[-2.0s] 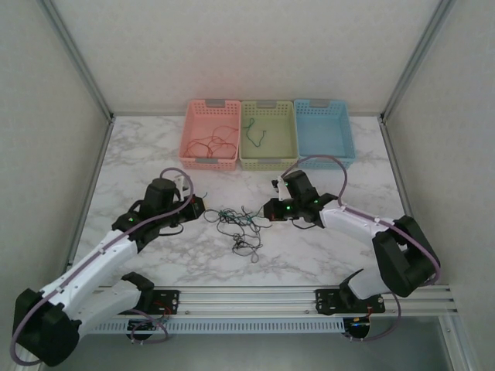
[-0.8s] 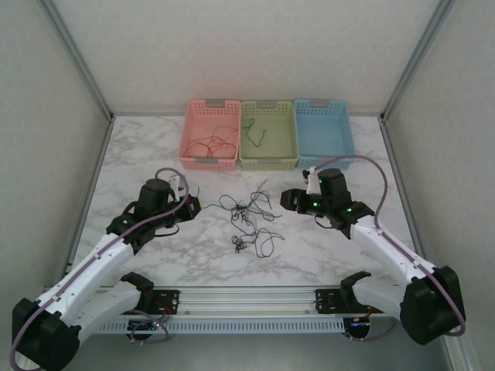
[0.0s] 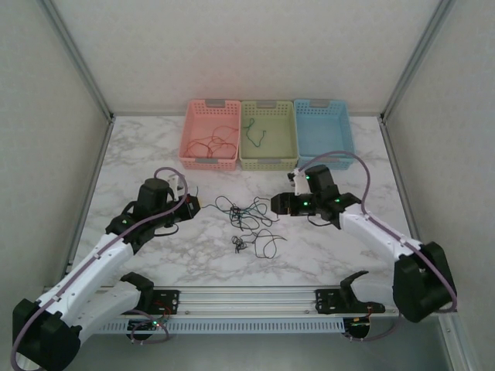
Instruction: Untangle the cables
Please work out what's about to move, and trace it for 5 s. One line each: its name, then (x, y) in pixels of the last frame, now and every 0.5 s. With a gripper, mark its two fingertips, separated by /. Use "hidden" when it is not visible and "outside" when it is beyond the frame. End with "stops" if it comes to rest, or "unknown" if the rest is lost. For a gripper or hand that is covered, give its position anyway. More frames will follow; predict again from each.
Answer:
short black cable: (257, 211) (266, 195) (297, 195) (313, 190) (319, 171) (325, 143) (330, 115) (320, 127) (318, 132) stops
wavy black cable: (246, 214) (242, 199) (201, 199) (199, 206) (202, 207) (206, 207) (209, 206) (209, 206) (209, 206) (210, 207) (213, 208)
looped black cable: (262, 238) (258, 233) (211, 220) (200, 216) (201, 215) (204, 215) (207, 215) (207, 215) (207, 215) (209, 215) (211, 216)
small knotted black cable: (241, 243) (241, 243) (228, 246) stops
tangled dark green cable: (233, 209) (228, 200) (184, 198) (187, 208) (191, 210) (194, 210) (197, 210) (197, 210) (197, 210) (198, 212) (200, 214)
robot's left gripper: (196, 200)/(196, 200) (183, 200)/(183, 200) (151, 190)/(151, 190) (157, 195)/(157, 195) (167, 198)/(168, 197) (170, 198)/(170, 198) (171, 197)/(171, 197) (172, 197)/(172, 197) (172, 197)/(172, 197) (173, 197)/(173, 197) (177, 201)/(177, 201)
robot's right gripper: (273, 197)/(285, 199) (300, 183)/(300, 183) (362, 181)/(362, 181) (360, 185)/(360, 185) (354, 149)/(355, 149) (374, 131)/(374, 131) (377, 115)/(377, 115) (356, 114)/(357, 115) (342, 132)/(345, 138) (342, 122)/(348, 132) (311, 142)/(319, 150)

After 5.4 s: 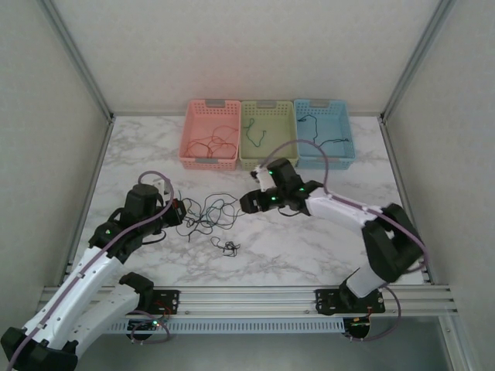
wavy black cable: (215, 209) (216, 209) (218, 209) (228, 207) (267, 199) (294, 187) (307, 175) (330, 153) (338, 115) (333, 108) (327, 125)
looped black cable: (213, 217) (213, 217) (216, 218) (225, 217) (243, 217) (250, 220) stops
robot's left gripper: (180, 204)/(180, 204) (179, 204)/(179, 204) (179, 204)/(179, 204) (179, 204)/(179, 204) (171, 204)/(171, 204) stops
robot's right gripper: (242, 195)/(254, 194) (225, 188)/(236, 182) (233, 191)/(233, 191) (244, 187)/(244, 187) (311, 179)/(311, 179) (326, 183)/(326, 183) (340, 171)/(340, 172) (359, 149)/(360, 150) (371, 109)/(372, 110) (358, 99)/(358, 99) (344, 130)/(344, 130)

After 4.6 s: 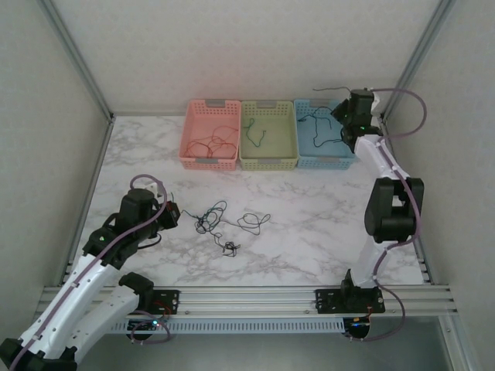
wavy black cable: (331, 108) (326, 129) (322, 135) (324, 136) (327, 138) stops
looped black cable: (249, 223) (249, 223) (249, 223) (249, 223) (249, 223) (249, 223) (249, 223) (249, 223) (250, 222) (254, 220) (267, 217)
robot's right gripper: (354, 104)/(354, 105) (341, 133)/(341, 133) (330, 138)/(335, 144) (341, 127)/(348, 136) (334, 161)/(343, 168) (317, 177)/(322, 182) (257, 217)/(264, 219) (242, 218)/(257, 217) (245, 224)/(255, 223) (251, 222)/(252, 221) (279, 206)/(279, 206)

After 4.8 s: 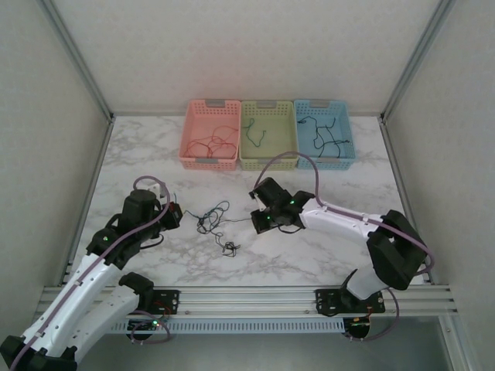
looped black cable: (256, 220) (288, 212) (317, 204) (318, 204) (318, 203) (323, 189) (326, 179) (325, 185) (331, 127) (322, 133) (320, 136)
robot's left gripper: (175, 206)/(175, 206) (174, 206)/(175, 206) (163, 205)/(163, 205) (164, 205)/(164, 205) (164, 205)/(165, 205) (165, 205)/(165, 205) (167, 206)/(167, 206) stops
robot's right gripper: (259, 213)/(260, 213) (309, 206)/(309, 206) (327, 209)/(327, 209) (304, 198)/(315, 204) (321, 200)/(333, 206) (329, 205)/(329, 205) (344, 162)/(345, 163) (334, 158)/(335, 158) (348, 92)/(348, 92) (330, 113)/(332, 115) (317, 131)/(328, 138)

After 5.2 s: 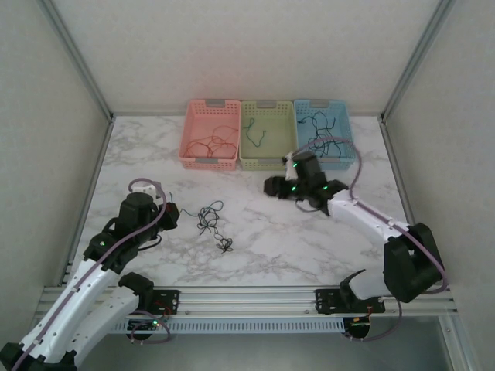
small knotted black cable: (223, 243) (223, 243) (224, 244) (227, 242) (243, 231) (261, 230) (257, 220) (254, 211) (256, 214) (269, 219) (269, 219)
tangled dark green cable: (205, 216) (205, 216) (205, 216) (206, 216) (205, 216) (205, 216) (200, 219) (194, 222) stops
robot's left gripper: (171, 205)/(172, 205) (172, 206)/(172, 206) (172, 206)/(172, 206) (171, 205)/(171, 205) (170, 206)/(170, 206) (170, 206)/(170, 206) (169, 210)/(185, 204) (205, 208)/(219, 206) (220, 214)/(232, 213) (230, 221)/(242, 221) (253, 206)/(262, 206)
robot's right gripper: (268, 180)/(277, 183) (217, 228)/(227, 229) (212, 224)/(216, 224) (222, 220)/(222, 220) (259, 210)/(259, 210) (269, 209)/(269, 209) (261, 194)/(261, 194) (257, 187)/(257, 187) (270, 202)/(270, 202) (283, 216)/(283, 216) (283, 216)/(284, 216)

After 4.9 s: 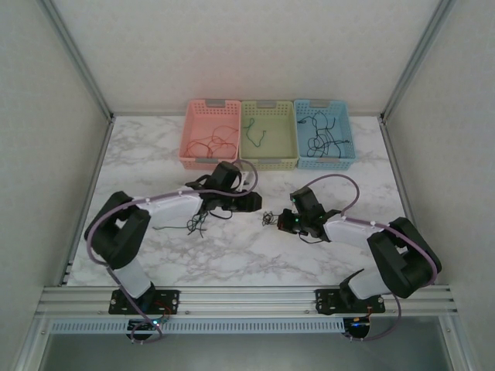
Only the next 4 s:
small knotted black cable: (269, 219) (269, 219) (269, 219) (269, 219) (269, 218) (267, 215) (264, 205) (274, 199) (284, 194)
robot's left gripper: (251, 203)/(261, 203) (262, 213)/(269, 214) (262, 214)/(268, 214) (261, 213)/(267, 213) (263, 212)/(267, 212) (262, 210)/(262, 211) (201, 170)/(201, 170) (171, 172)/(171, 172) (227, 181)/(237, 184)
robot's right gripper: (283, 215)/(283, 216) (284, 216)/(284, 216) (284, 216)/(284, 216) (284, 217)/(285, 217) (284, 217)/(284, 217) (285, 216)/(285, 217) (314, 203)/(314, 203) (333, 199)/(333, 199) (294, 177)/(294, 177)

